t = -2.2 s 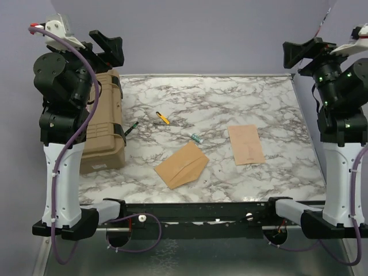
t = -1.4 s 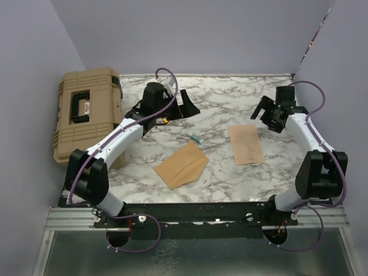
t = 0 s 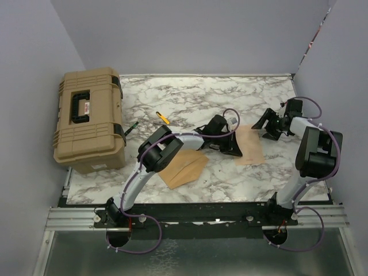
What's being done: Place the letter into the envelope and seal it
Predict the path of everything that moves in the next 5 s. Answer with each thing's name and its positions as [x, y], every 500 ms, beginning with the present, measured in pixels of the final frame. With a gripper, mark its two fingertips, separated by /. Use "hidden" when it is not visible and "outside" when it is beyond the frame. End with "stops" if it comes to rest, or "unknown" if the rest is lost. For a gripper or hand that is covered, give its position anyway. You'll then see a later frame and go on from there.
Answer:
peach paper letter: [246, 144] [242, 145] [238, 146] [233, 147] [232, 147] [230, 148] [236, 119] [243, 90] [252, 70] [256, 66] [254, 71]
robot's left gripper: [241, 155]/[241, 155] [238, 156]/[238, 156] [232, 154]/[232, 154] [225, 157]/[225, 157] [223, 158]/[223, 158] [223, 158]/[223, 158] [214, 150]/[222, 153] [203, 105]/[219, 106] [219, 90]/[227, 80] [239, 82]/[239, 76] [239, 78]/[238, 77]
robot's right gripper: [252, 128]/[262, 136] [242, 130]/[248, 137] [240, 133]/[245, 138] [240, 129]/[245, 133] [238, 132]/[243, 136] [232, 137]/[235, 140] [234, 132]/[234, 132] [248, 96]/[248, 96] [267, 68]/[267, 68] [269, 69]/[269, 69] [269, 74]/[269, 74]

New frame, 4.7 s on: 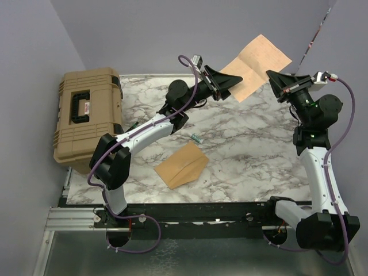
peach paper letter: [255, 68] [254, 72] [250, 76] [241, 85] [239, 97] [236, 91] [235, 90] [240, 99] [243, 107] [239, 113] [236, 118]
robot's left gripper: [241, 81]/[240, 77] [238, 79]/[238, 79] [235, 84]/[235, 84] [236, 86]/[236, 86] [238, 94]/[238, 94] [237, 88]/[237, 88] [234, 86]/[234, 86] [197, 96]/[204, 89] [180, 95]/[195, 90] [214, 100]/[226, 109] [219, 107]/[227, 120]
robot's right gripper: [268, 71]/[268, 71] [269, 75]/[268, 75] [263, 72]/[262, 76] [256, 80]/[257, 79] [252, 88]/[257, 88] [248, 100]/[249, 99] [249, 99]/[249, 99] [253, 95]/[253, 95] [252, 107]/[252, 107] [246, 114]/[246, 114] [244, 118]/[244, 118]

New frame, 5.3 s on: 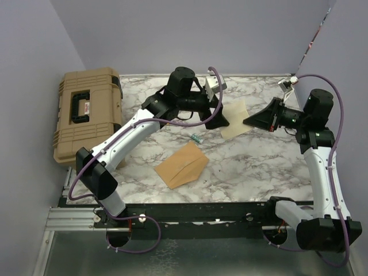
peach paper letter: [236, 120] [236, 128] [238, 129] [240, 122] [244, 112] [248, 108] [245, 123] [235, 150] [221, 159] [204, 168] [206, 166]
brown envelope: [182, 166] [182, 166] [182, 166] [182, 166] [182, 166] [182, 166] [182, 166] [182, 166] [185, 167] [192, 169] [193, 169]
robot's left gripper: [224, 108]/[229, 123] [231, 124]/[232, 131] [232, 131]/[232, 132] [232, 128]/[232, 128] [240, 116]/[240, 116] [241, 116]/[242, 116] [186, 118]/[203, 121] [158, 146]/[175, 146] [167, 157]/[179, 155] [175, 171]/[185, 169] [175, 171]/[185, 169]
robot's right gripper: [244, 121]/[244, 121] [244, 123]/[244, 123] [244, 124]/[244, 124] [247, 117]/[253, 114] [248, 113]/[251, 115] [250, 105]/[250, 105] [248, 121]/[248, 121] [238, 146]/[238, 146] [222, 156]/[222, 156] [207, 163]/[207, 163] [207, 163]/[207, 163]

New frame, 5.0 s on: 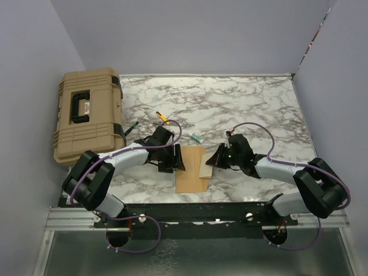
peach paper letter: [206, 166] [202, 166] [198, 167] [198, 167] [201, 168] [202, 168] [201, 168] [197, 168] hidden hidden hidden
robot's left gripper: [175, 171]/[185, 169] [175, 171]/[184, 170] [176, 171]/[185, 169] [176, 171]/[184, 169] [176, 170]/[184, 169] [177, 170]/[184, 168] [178, 169]/[184, 168] [180, 169]/[185, 168] [180, 169]/[185, 168] [170, 159]/[184, 157] [161, 134]/[180, 133]
robot's right gripper: [207, 163]/[207, 163] [203, 165]/[203, 165] [193, 166]/[193, 166] [192, 160]/[200, 162] [198, 165]/[208, 167] [202, 164]/[211, 165] [203, 167]/[210, 168] [196, 166]/[203, 167] [191, 165]/[197, 166] [202, 156]/[213, 159] [204, 147]/[219, 147]

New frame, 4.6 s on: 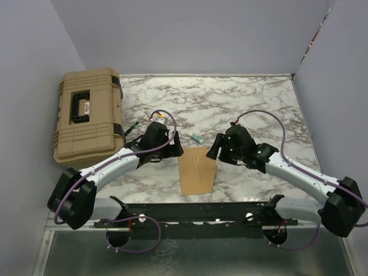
green and white glue stick: [196, 138] [196, 138] hidden hidden [195, 120] [193, 118] [194, 118] [193, 115] [193, 114] [192, 120] [191, 126]
robot's left gripper: [166, 153]/[183, 152] [160, 133]/[178, 132] [154, 133]/[172, 131] [152, 132]/[170, 128] [174, 111]/[188, 108] [196, 108]/[201, 108] [201, 111]/[202, 111] [200, 111]/[202, 111] [200, 116]/[200, 116] [197, 122]/[198, 122] [196, 132]/[197, 133]
robot's right gripper: [207, 155]/[220, 158] [200, 142]/[215, 141] [195, 142]/[203, 138] [196, 141]/[198, 140] [195, 117]/[197, 117] [191, 120]/[192, 120] [191, 125]/[196, 122] [191, 128]/[192, 127] [192, 127]/[193, 127] [197, 127]/[204, 124] [191, 123]/[198, 123]

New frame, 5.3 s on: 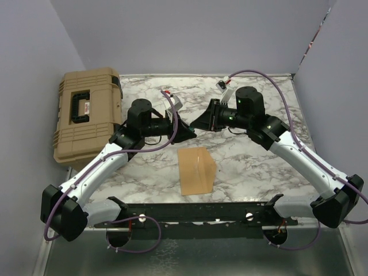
green and white glue stick: [191, 128] [189, 135] [184, 141] [184, 137] [185, 135] [185, 135] [187, 129] [191, 118] [194, 109] [193, 108] [193, 106]
robot's left gripper: [196, 133]/[197, 135] [194, 139]/[194, 140] [189, 147]/[189, 148] [189, 141]/[190, 142] [190, 140]/[191, 140] [190, 140]/[191, 141] [190, 139]/[191, 140] [197, 119]/[197, 120] [201, 107]/[201, 107] stops
robot's right gripper: [192, 124]/[194, 124] [197, 116]/[199, 116] [221, 115]/[223, 115] [234, 138]/[237, 138] [235, 138]/[238, 139] [233, 136]/[237, 137] [230, 133]/[240, 135] [212, 135]/[220, 133] [201, 123]/[207, 120] [193, 120]/[196, 119] [193, 116]/[194, 116]

